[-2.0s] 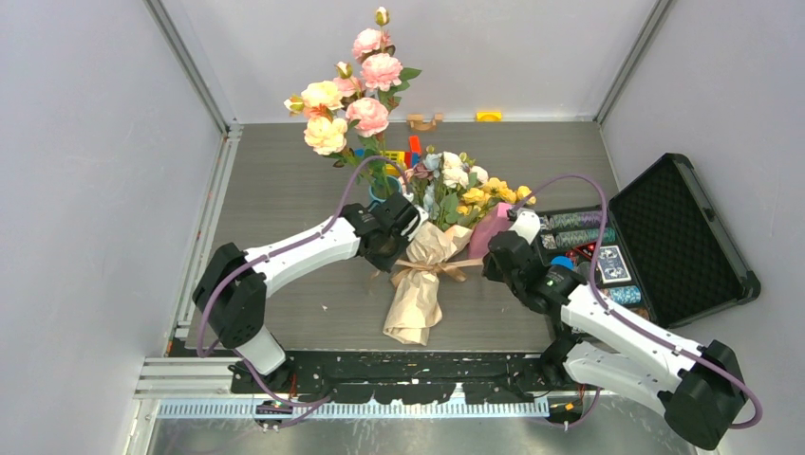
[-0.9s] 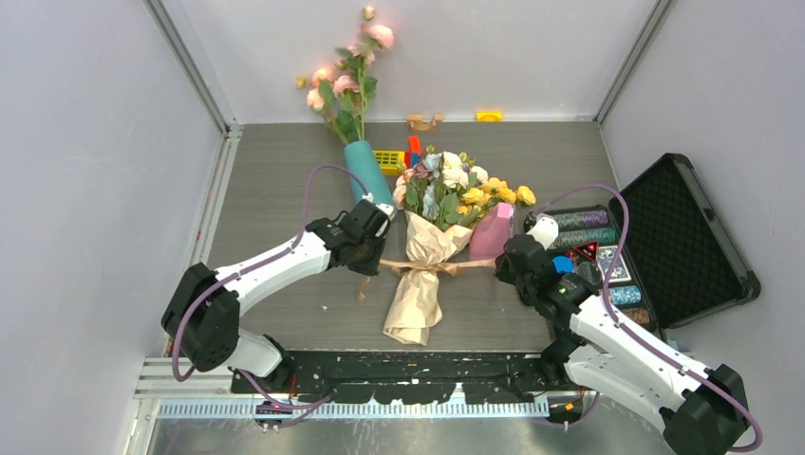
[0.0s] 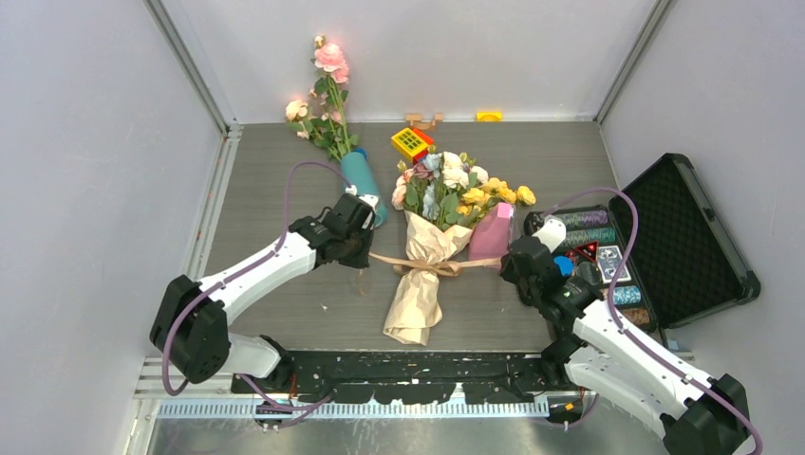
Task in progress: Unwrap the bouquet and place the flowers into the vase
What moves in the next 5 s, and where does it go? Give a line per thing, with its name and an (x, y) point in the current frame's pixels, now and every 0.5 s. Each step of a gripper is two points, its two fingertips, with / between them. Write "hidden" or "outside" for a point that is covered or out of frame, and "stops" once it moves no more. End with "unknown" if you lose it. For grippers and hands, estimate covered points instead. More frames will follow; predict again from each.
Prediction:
robot's left gripper: (366, 262)/(367, 262) (354, 258)/(355, 258) (338, 252)/(338, 252) (324, 249)/(324, 249) (312, 250)/(313, 250) (301, 254)/(302, 254) (291, 252)/(291, 252) (282, 253)/(283, 252) (276, 251)/(276, 251) (258, 256)/(270, 249) (278, 222)/(311, 207)
robot's right gripper: (505, 259)/(505, 259) (516, 260)/(516, 260) (528, 258)/(528, 258) (539, 258)/(539, 258) (548, 253)/(548, 253) (556, 252)/(556, 252) (571, 251)/(572, 251) (582, 253)/(582, 254) (591, 255)/(591, 255) (592, 254)/(595, 257) (571, 233)/(596, 257)

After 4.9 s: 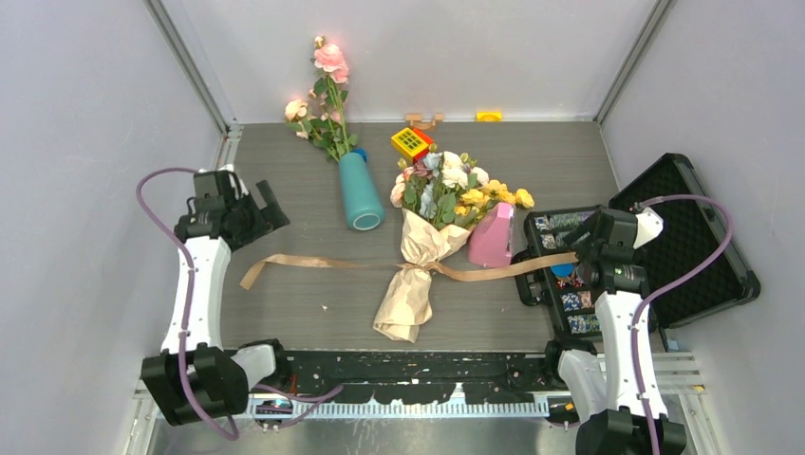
teal vase: (361, 191) (361, 191) (361, 191) (363, 191) (364, 191) (359, 197) (350, 206) (344, 207) (343, 204) (343, 200) (339, 199)
pink and peach long-stemmed roses: (322, 102) (322, 102) (322, 102) (322, 102) (322, 101) (321, 104) (320, 107) (318, 102) (313, 83) (311, 68) (315, 67)
robot's left gripper: (255, 238)/(289, 221) (327, 181)/(356, 166) (337, 173)/(365, 159) (337, 176)/(366, 164) (345, 178)/(369, 167) (342, 180)/(366, 170) (331, 180)/(357, 173) (324, 177)/(351, 172) (321, 171)/(350, 169) (324, 175)/(353, 177) (317, 170)/(348, 174)
robot's right gripper: (576, 237)/(600, 260) (561, 230)/(587, 252) (555, 229)/(581, 249) (552, 229)/(579, 249) (550, 232)/(576, 252) (550, 232)/(575, 250) (549, 232)/(575, 250) (549, 230)/(574, 249) (545, 223)/(570, 239) (527, 204)/(553, 215) (515, 206)/(540, 213)

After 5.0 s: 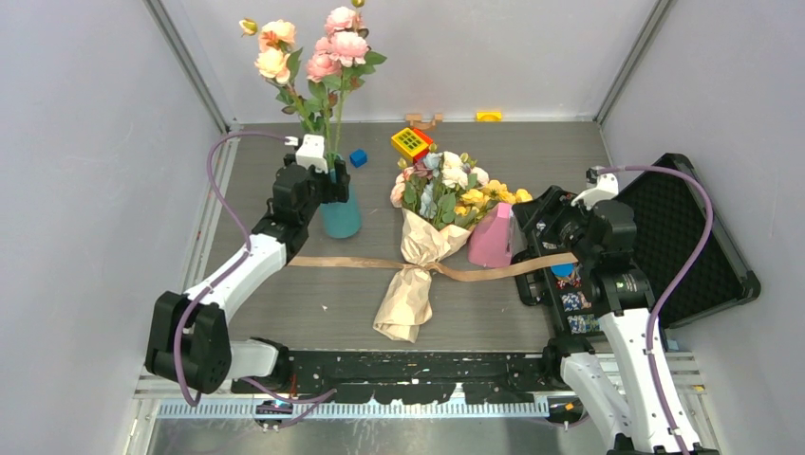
teal vase: (338, 199) (333, 184) (339, 175) (344, 167) (342, 170) (337, 176) stops
pink and peach long-stemmed roses: (316, 67) (307, 57) (316, 52) (326, 48) (320, 52) (315, 64) (316, 72) stops
robot's left gripper: (316, 170)/(347, 174) (310, 156)/(341, 159) (317, 152)/(348, 156) (323, 140)/(353, 143) (319, 147)/(349, 150) (316, 154)/(346, 155) (316, 159)/(347, 161) stops

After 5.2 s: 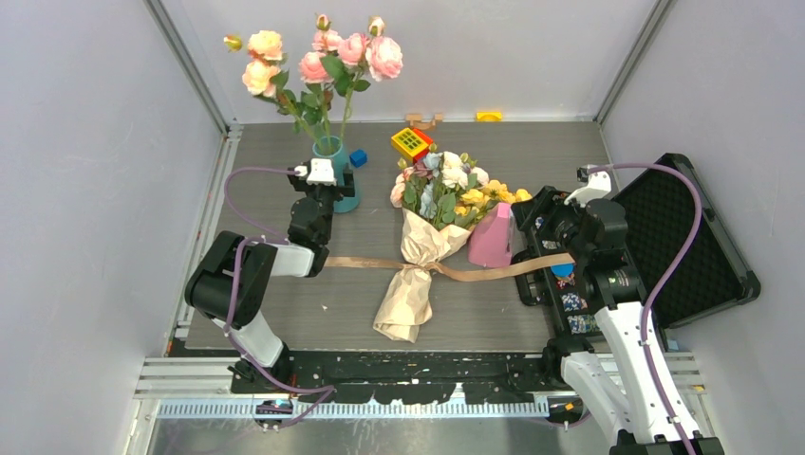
robot's left gripper: (310, 160)/(346, 162) (308, 160)/(346, 162) (289, 164)/(329, 163) (308, 206)/(344, 204) (376, 275)/(405, 279) (381, 280)/(409, 278) (389, 276)/(418, 273) (398, 275)/(414, 274) (407, 278)/(410, 278) stops
robot's right gripper: (514, 205)/(539, 209) (513, 205)/(539, 209) (513, 205)/(541, 210) (513, 204)/(540, 210) (468, 234)/(486, 233) (425, 255)/(438, 251) (420, 253)/(432, 249) (420, 262)/(431, 258) (419, 271)/(427, 268) stops

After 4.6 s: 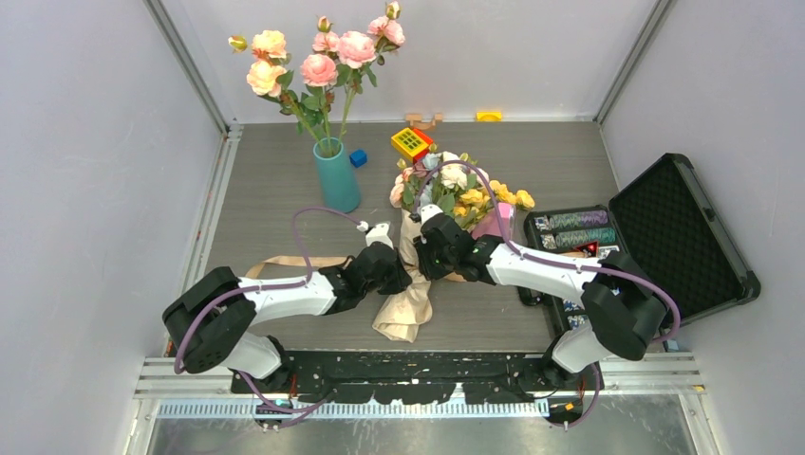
robot's right gripper: (422, 269)/(427, 267) (419, 270)/(424, 267) (421, 268)/(421, 267) (440, 263)/(440, 263) (434, 266)/(436, 265) (421, 272)/(426, 269) (420, 274)/(426, 271) (418, 272)/(422, 269) (419, 269)/(419, 268) (423, 266)/(423, 266) (450, 268)/(450, 268)

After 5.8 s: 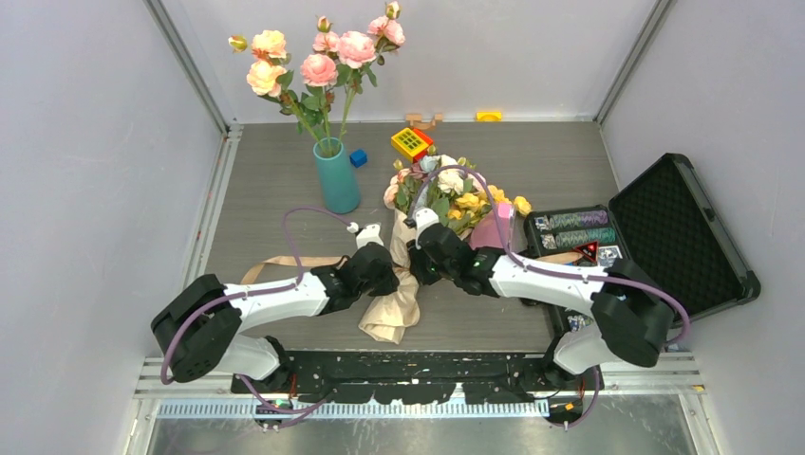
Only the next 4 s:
robot's right gripper: (412, 270)/(417, 268) (411, 273)/(416, 270) (410, 270)/(416, 267) (413, 267)/(413, 267) (420, 266)/(420, 266) (424, 270)/(424, 270) (423, 273)/(423, 273) (426, 276)/(426, 276) (437, 282)/(438, 282)

